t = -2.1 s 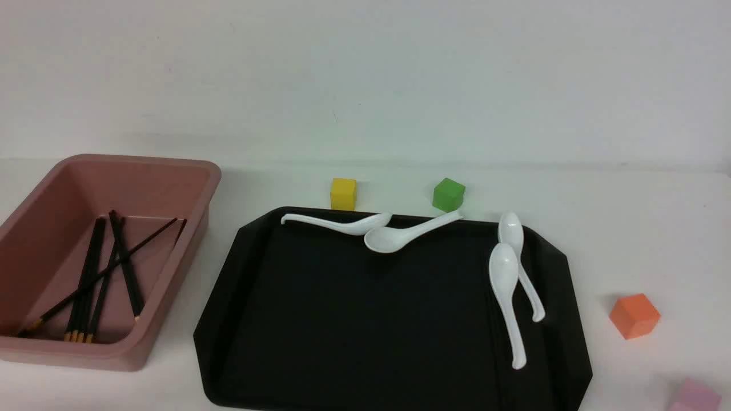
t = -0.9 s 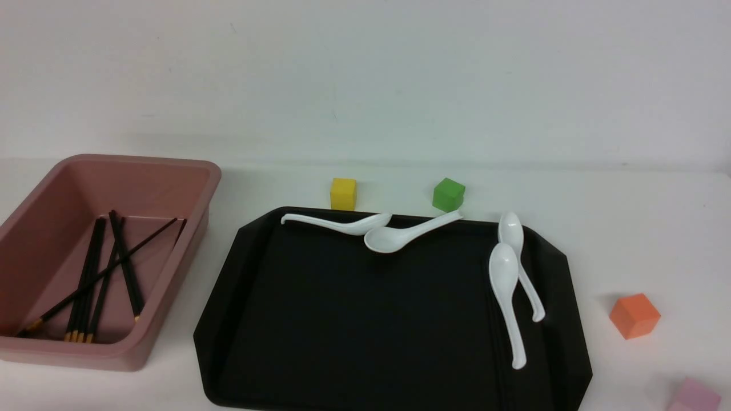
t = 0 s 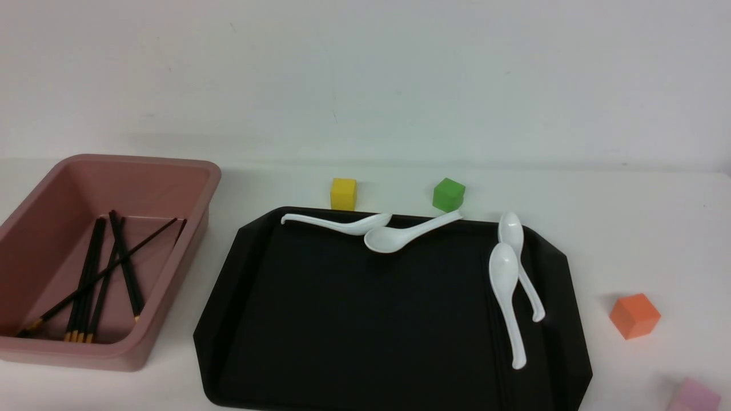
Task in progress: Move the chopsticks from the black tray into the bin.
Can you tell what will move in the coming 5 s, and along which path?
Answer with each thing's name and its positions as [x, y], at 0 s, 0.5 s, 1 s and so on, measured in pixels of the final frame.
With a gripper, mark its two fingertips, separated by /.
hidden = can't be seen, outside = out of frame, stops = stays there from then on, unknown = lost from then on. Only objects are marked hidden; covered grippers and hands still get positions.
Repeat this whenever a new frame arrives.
black chopstick: [492, 316] [492, 316] [492, 316] [492, 316] [492, 316] [493, 316] [494, 316] [487, 313] [451, 285] [311, 195] [90, 198]
robot's right gripper: outside outside [664, 281]/[665, 281] outside [510, 392]/[539, 393] [499, 401]/[535, 405] [511, 406]/[527, 407] [505, 406]/[517, 407] [494, 362]/[505, 361] [321, 248]/[333, 248] [97, 273]/[110, 271]

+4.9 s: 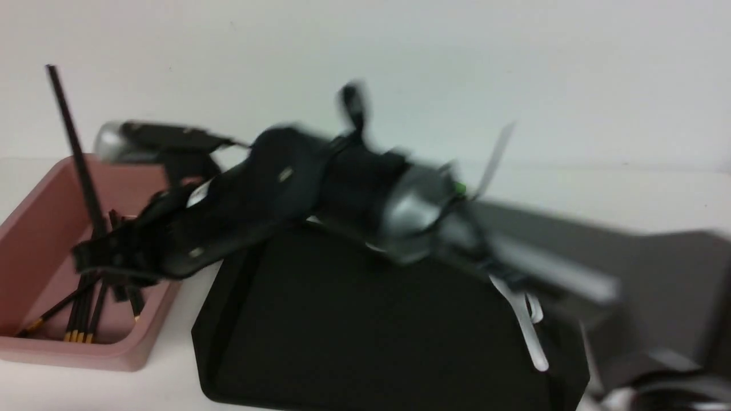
black chopstick: [86, 183] [109, 259] [109, 271] stops
robot's right gripper: [112, 270]/[125, 268] [95, 278]/[118, 274] [136, 287]/[157, 277] [396, 44]/[396, 44] outside outside [683, 384]/[685, 381] [681, 392]/[684, 387] [721, 399]/[726, 395] outside outside

